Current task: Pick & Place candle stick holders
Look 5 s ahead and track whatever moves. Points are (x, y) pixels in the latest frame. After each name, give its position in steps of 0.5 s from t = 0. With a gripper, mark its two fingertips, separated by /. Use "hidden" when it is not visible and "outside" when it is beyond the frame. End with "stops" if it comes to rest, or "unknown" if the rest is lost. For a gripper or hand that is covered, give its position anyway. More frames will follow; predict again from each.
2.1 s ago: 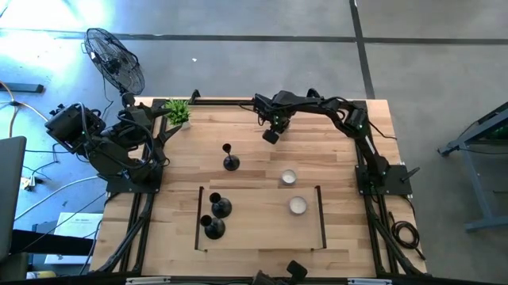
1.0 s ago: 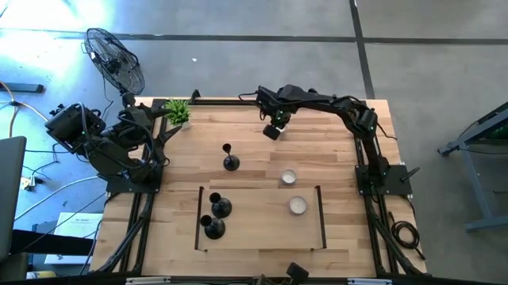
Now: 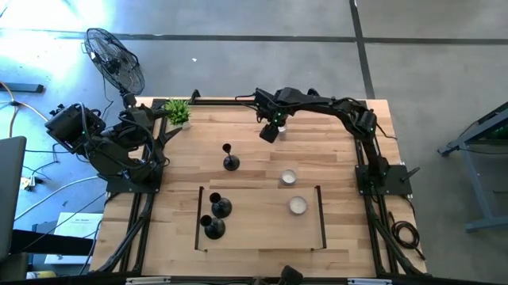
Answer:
robot's left gripper: (175, 112)/(183, 128) (176, 113)/(184, 129) (178, 117)/(186, 133) (182, 133)/(186, 149) (179, 164)/(177, 180) stops
robot's right gripper: (271, 131)/(275, 124) (275, 128)/(280, 121) (275, 128)/(281, 121) (274, 130)/(279, 123) (274, 131)/(280, 125) (268, 131)/(275, 124) (274, 129)/(287, 118) (277, 128)/(290, 116) (275, 133)/(287, 122) stops

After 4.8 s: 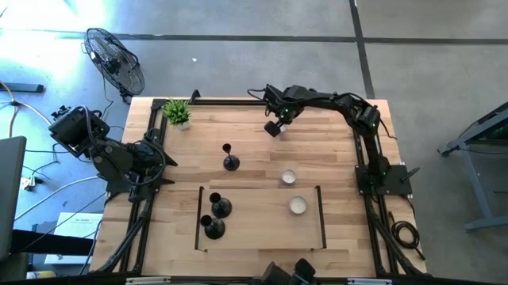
white round tealight holder: (281, 128) (281, 128) (281, 128) (281, 128) (281, 128) (281, 128) hidden hidden (306, 120) (314, 142) (318, 179)
robot's left gripper: (178, 167)/(175, 183) (178, 167)/(175, 183) (178, 167)/(175, 183) (178, 167)/(175, 183) (179, 163)/(177, 180) (183, 161)/(182, 178) (190, 163)/(190, 180) (191, 161)/(191, 177) (192, 149)/(194, 166) (194, 132)/(200, 149) (193, 131)/(199, 147)
robot's right gripper: (274, 131)/(286, 120) (273, 132)/(285, 120) (275, 135)/(286, 124) (274, 135)/(285, 125) (274, 135)/(285, 125) (275, 134)/(284, 125) (275, 135)/(283, 127) (275, 129)/(282, 119) (291, 123)/(298, 111) (314, 152)/(319, 138) (313, 191)/(322, 179)

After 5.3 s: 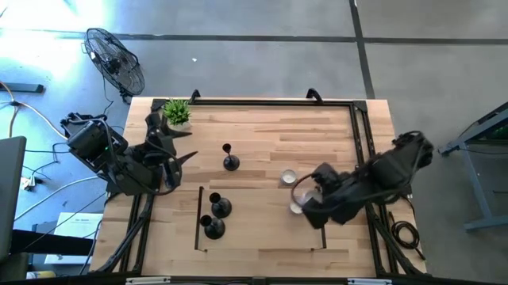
white round tealight holder: (313, 199) (303, 217) (301, 226) (299, 227) hidden hidden hidden hidden (299, 228) stops
robot's left gripper: (193, 134)/(198, 151) (192, 138)/(196, 155) (192, 151)/(194, 168) (192, 155)/(192, 172) (192, 155)/(192, 172) (192, 155)/(192, 172) (193, 157)/(193, 173) (194, 153)/(195, 170) (193, 135)/(198, 152) (193, 118)/(197, 132) (219, 110)/(225, 119)
robot's right gripper: (305, 210)/(317, 200) (297, 230)/(311, 221) (294, 236)/(309, 228) (295, 236)/(310, 227) (292, 234)/(307, 226) (290, 236)/(311, 225) (289, 234)/(310, 223) (290, 236)/(311, 223) (276, 213)/(292, 196) (274, 177)/(285, 155) (288, 176)/(294, 150)

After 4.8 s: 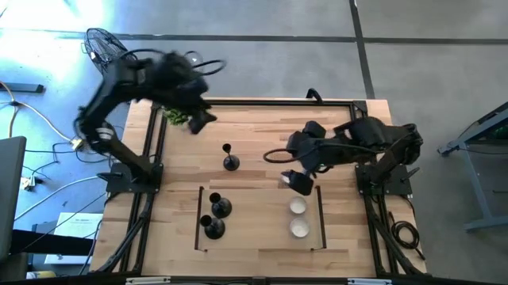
robot's left gripper: (211, 109)/(216, 120) (227, 115)/(236, 122) (228, 128)/(236, 136) (220, 140)/(228, 149) (221, 141)/(228, 149) (223, 142)/(230, 151) stops
robot's right gripper: (282, 174)/(290, 149) (296, 182)/(300, 153) (299, 187)/(301, 158) stops

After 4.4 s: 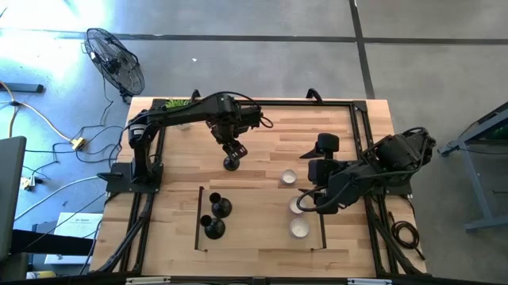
black candlestick holder: (230, 158) (230, 158) (230, 158) (230, 158) (230, 158) (230, 158) (230, 157) (237, 150) (247, 160) (245, 178) (251, 199)
robot's left gripper: (224, 143)/(230, 152) (224, 145)/(231, 154) (218, 151)/(224, 160) (221, 150)/(227, 160) (223, 148)/(229, 157) (227, 150)/(231, 155) (225, 151)/(228, 156) (233, 141)/(236, 146) (239, 147)/(242, 152) (236, 165)/(238, 170) (242, 181)/(244, 187)

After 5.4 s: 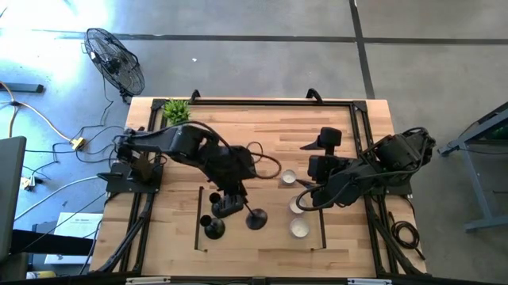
black candlestick holder: (251, 214) (245, 219) (240, 224) (240, 224) (240, 225) stops
robot's left gripper: (246, 196)/(247, 202) (241, 208)/(241, 215) (242, 209)/(242, 216) (241, 210)/(241, 220) (240, 213)/(240, 223) (239, 214)/(239, 224) (239, 215)/(239, 224) (238, 216)/(239, 225) (240, 219)/(240, 229) (239, 220)/(240, 230) (239, 215)/(239, 224)

